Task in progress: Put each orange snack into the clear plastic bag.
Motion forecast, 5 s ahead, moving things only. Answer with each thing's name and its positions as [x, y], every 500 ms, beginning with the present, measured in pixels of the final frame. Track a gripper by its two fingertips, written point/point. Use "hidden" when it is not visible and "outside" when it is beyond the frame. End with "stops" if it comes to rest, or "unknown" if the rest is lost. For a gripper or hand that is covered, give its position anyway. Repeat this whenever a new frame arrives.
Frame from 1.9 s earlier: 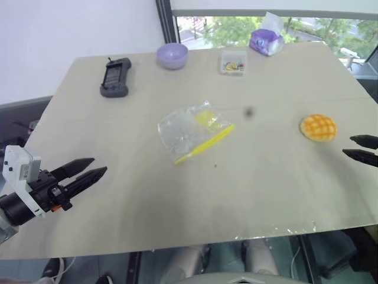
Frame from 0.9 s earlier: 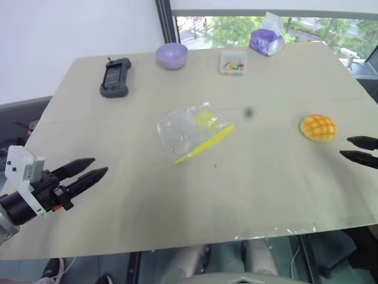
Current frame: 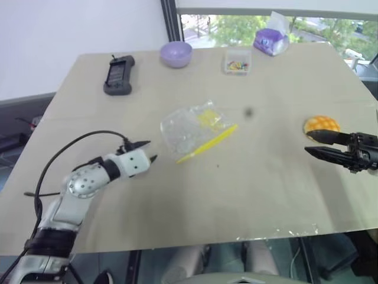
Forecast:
clear plastic bag with yellow zipper: [197, 131] [203, 129] [210, 126] [212, 133] [210, 135] [209, 133] [207, 132] [204, 131] [194, 129] [185, 127] [185, 125]
round orange bun: [322, 129] [323, 129] [323, 130] [317, 128] [314, 127] [311, 126] [308, 125] [307, 124] stops
left gripper: [151, 141]/[157, 155] [168, 128]/[171, 141] [180, 127]/[180, 132] [192, 143]/[192, 145] [193, 140]/[194, 142] [194, 138]/[195, 140] [195, 138]/[196, 140] [193, 140]/[196, 144] [192, 137]/[201, 152] [194, 137]/[204, 155] [187, 137]/[198, 152]
right gripper: [306, 133]/[304, 148] [307, 135]/[305, 149] [308, 133]/[305, 148] [291, 137]/[286, 152] [262, 128]/[257, 146] [243, 121]/[242, 139] [230, 123]/[232, 130] [227, 125]/[228, 127] [219, 122]/[221, 125] [207, 125]/[207, 128] [202, 125]/[202, 127]

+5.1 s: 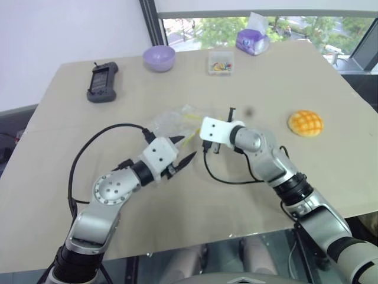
clear plastic bag with yellow zipper: [185, 124] [201, 106] [202, 112] [199, 120] [197, 120] [197, 121] [199, 121] [200, 120] [198, 120] [197, 120] [190, 120]
left gripper: [185, 137]/[197, 151] [177, 130]/[190, 144] [179, 128]/[193, 141] [184, 131]/[196, 143] [188, 135]/[191, 138] [186, 132]/[187, 134] [181, 134]/[183, 136] [178, 136]/[180, 139] stops
right gripper: [201, 125]/[202, 127] [215, 101]/[204, 112] [216, 110]/[202, 121] [208, 122]/[199, 128] [206, 122]/[198, 128] [205, 120]/[200, 126] [211, 115]/[204, 129] [213, 109]/[203, 136] [210, 117]/[206, 124] [202, 105]/[193, 131] [197, 103]/[188, 132]

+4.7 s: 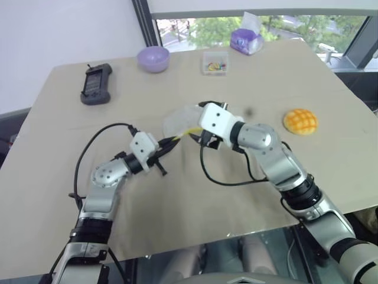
clear plastic bag with yellow zipper: [195, 120] [188, 120] [180, 121] [180, 120] [182, 122] [195, 124] [202, 124] [205, 123] [203, 124] [200, 123] [196, 123]
left gripper: [178, 137]/[180, 139] [178, 138]/[181, 140] [179, 138]/[181, 140] [179, 140]/[182, 142] [180, 141]/[182, 143] [181, 142]/[183, 144] [183, 140]/[185, 142] [184, 140]/[186, 142] [184, 140]/[187, 142] [186, 140]/[188, 142] [187, 139]/[189, 142]
right gripper: [198, 104]/[188, 133] [197, 103]/[188, 132] [197, 101]/[188, 130] [186, 99]/[185, 129] [191, 97]/[190, 126] [207, 94]/[203, 124] [222, 106]/[211, 131] [223, 113]/[213, 127] [214, 130]/[213, 132] [211, 129]/[211, 132] [207, 120]/[208, 133]

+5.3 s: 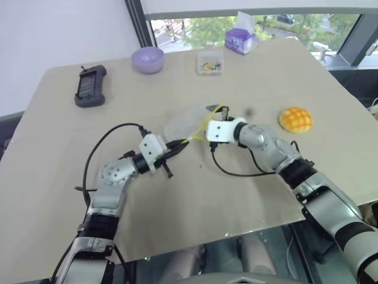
clear plastic bag with yellow zipper: [194, 124] [200, 121] [207, 118] [207, 118] [207, 118] [207, 118] [207, 118] [207, 120] [205, 122] [202, 126] [202, 125]
round orange bun: [295, 120] [298, 121] [301, 122] [303, 121] [301, 122] [297, 127] [273, 120] [250, 117] [238, 126] [226, 131] [216, 122]
left gripper: [187, 139]/[189, 142] [187, 137]/[189, 140] [187, 134]/[190, 137] [187, 133]/[190, 136] [187, 134]/[189, 137] [187, 134]/[189, 137] [187, 134]/[189, 137] [189, 137]/[192, 140] [193, 140]/[195, 143] [198, 144]/[200, 147] [204, 146]/[206, 149]
right gripper: [206, 107]/[207, 135] [248, 107]/[240, 125] [300, 106]/[281, 111] [295, 109]/[294, 119] [288, 118]/[293, 123] [292, 127]/[294, 130] [270, 120]/[273, 122] [248, 117]/[254, 112] [236, 127]/[241, 120] [226, 131]/[230, 125] [217, 125]/[220, 120]

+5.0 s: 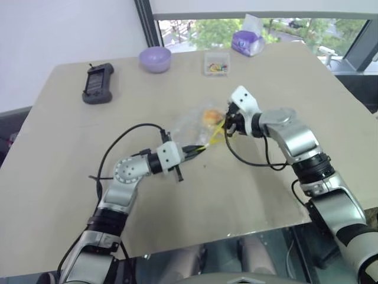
clear plastic bag with yellow zipper: [202, 125] [203, 128] [205, 129] [208, 128] [210, 127] [212, 116] [215, 97] [219, 79] [219, 109] [221, 131] [221, 134]
round orange bun: [216, 122] [214, 128] [216, 131] [218, 132] [217, 132] [218, 122] [220, 107] [222, 91] [224, 112] [224, 132] [227, 138]
left gripper: [204, 146]/[206, 149] [206, 143]/[207, 146] [205, 140]/[206, 143] [203, 138]/[204, 141] [201, 137]/[202, 140] [198, 121]/[199, 124] [192, 96]/[194, 99] [187, 70]/[189, 74] [191, 104]/[193, 107] [196, 131]/[198, 134] [201, 138]/[203, 141]
right gripper: [217, 125]/[220, 120] [214, 131]/[220, 123] [214, 135]/[227, 121] [223, 141]/[232, 122] [252, 145]/[256, 123] [249, 129]/[252, 111] [253, 98]/[255, 87] [257, 68]/[258, 63] [248, 101]/[249, 92] [233, 137]/[235, 119] [236, 146]/[238, 126]

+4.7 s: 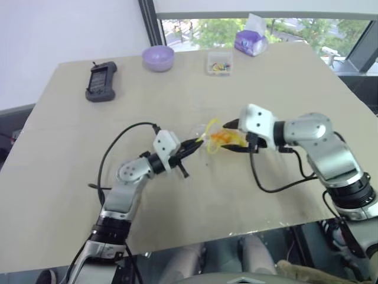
clear plastic bag with yellow zipper: [220, 134] [223, 134] [224, 134] [228, 136] [231, 137] [232, 137] [233, 137] [233, 138] [233, 138] stops
round orange bun: [226, 138] [228, 138] [230, 138] [234, 139] [237, 140] [240, 141] [241, 141] [242, 142] [241, 142] [240, 141] [238, 139]
left gripper: [201, 138]/[203, 141] [201, 138]/[203, 141] [201, 138]/[203, 141] [207, 139]/[209, 142] [212, 140]/[214, 143] [210, 138]/[211, 141] [210, 139]/[212, 142] [211, 141]/[213, 144] [214, 142]/[216, 145] [212, 141]/[214, 144] [207, 139]/[209, 142]
right gripper: [221, 146]/[223, 126] [247, 145]/[248, 126] [263, 145]/[264, 127] [234, 146]/[235, 129] [211, 146]/[211, 132] [210, 142]/[211, 138] [211, 143]/[212, 139] [213, 144]/[213, 140] [220, 142]/[220, 138] [229, 141]/[230, 137] [243, 139]/[244, 135]

